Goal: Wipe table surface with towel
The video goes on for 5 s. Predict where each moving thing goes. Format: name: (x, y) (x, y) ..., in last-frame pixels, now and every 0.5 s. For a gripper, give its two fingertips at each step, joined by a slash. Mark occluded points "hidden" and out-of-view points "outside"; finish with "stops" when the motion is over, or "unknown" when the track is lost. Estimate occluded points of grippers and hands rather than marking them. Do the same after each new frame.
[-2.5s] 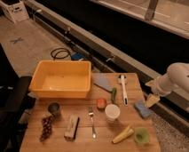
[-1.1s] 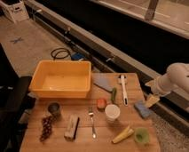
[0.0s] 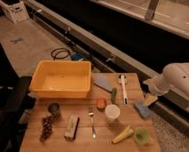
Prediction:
robot's right gripper: (144, 105)/(143, 84) (127, 101)/(124, 80) (120, 101)/(117, 80) (118, 97)/(116, 78) (111, 89)/(110, 73) (109, 88)/(108, 72) (107, 89)/(107, 74) (105, 91)/(105, 77) (103, 93)/(102, 81) (102, 90)/(102, 85) (102, 87)/(102, 86)

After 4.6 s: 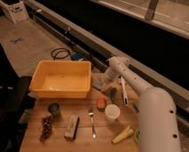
blue-gray towel: (102, 83) (103, 83) (111, 84) (108, 81) (105, 83) (106, 85) (110, 83) (107, 81) (104, 84) (107, 86) (109, 83)
green cucumber: (114, 95) (114, 95) (117, 96) stops
robot's right gripper: (102, 89)/(102, 86) (103, 88)/(103, 87) (111, 88)/(111, 87) (109, 84)/(109, 84) (105, 86)/(105, 85) (106, 91)/(106, 90) (111, 87)/(111, 86) (108, 85)/(108, 84) (103, 88)/(103, 88) (109, 91)/(109, 90) (110, 87)/(110, 86)

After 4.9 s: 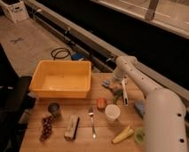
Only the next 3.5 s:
blue-gray towel: (110, 83) (105, 81) (105, 86) (109, 85) (109, 82) (105, 84) (110, 87) (110, 82)
robot's right gripper: (110, 87)/(110, 86) (105, 85)/(105, 84) (103, 91)/(103, 90) (110, 89)/(110, 89) (108, 84)/(108, 83) (103, 88)/(103, 87) (110, 91)/(110, 90) (111, 86)/(111, 85)

